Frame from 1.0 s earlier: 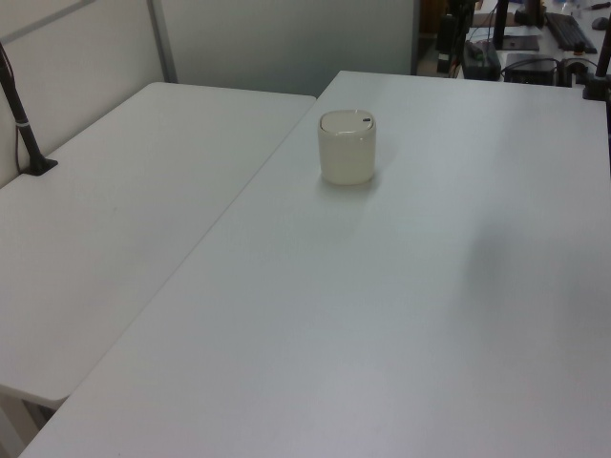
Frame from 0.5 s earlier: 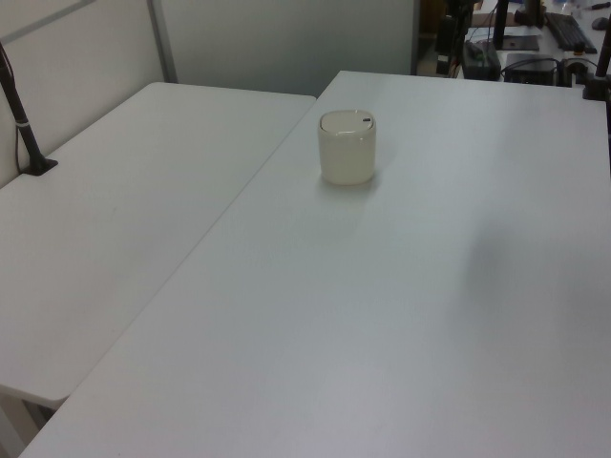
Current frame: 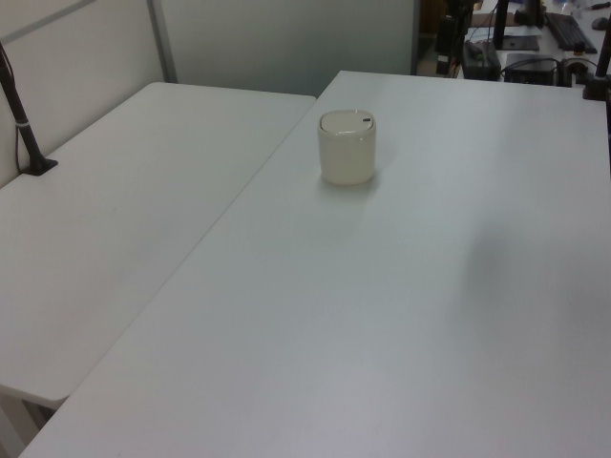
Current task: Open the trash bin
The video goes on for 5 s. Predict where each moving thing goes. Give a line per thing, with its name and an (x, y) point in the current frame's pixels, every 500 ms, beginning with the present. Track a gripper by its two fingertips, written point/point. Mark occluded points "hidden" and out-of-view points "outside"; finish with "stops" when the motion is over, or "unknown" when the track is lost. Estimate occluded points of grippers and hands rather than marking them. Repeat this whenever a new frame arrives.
cream trash bin lid: (345, 121) (345, 121) (345, 121) (345, 121) (345, 121) (345, 121) (345, 121) (345, 121) (341, 118) (326, 103) (326, 100)
gripper: (455, 56)/(442, 73) (455, 56)/(442, 73) (454, 57)/(443, 74) (447, 62)/(444, 75) (409, 71)/(409, 71) (365, 89)/(365, 89) (362, 93)/(362, 94) (362, 113)/(362, 113) (362, 115)/(362, 115) (364, 75)/(363, 75) (390, 47)/(388, 47)

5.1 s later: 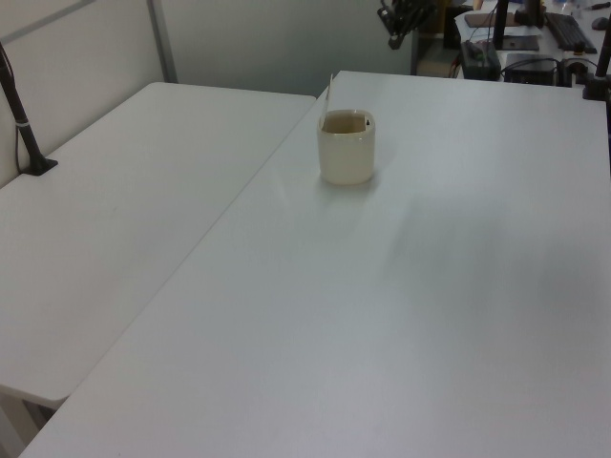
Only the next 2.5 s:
gripper: (395, 46)/(393, 46) (434, 51)/(425, 54) (444, 58)/(422, 71) (447, 63)/(429, 79) (449, 63)/(430, 78) (450, 58)/(431, 74)

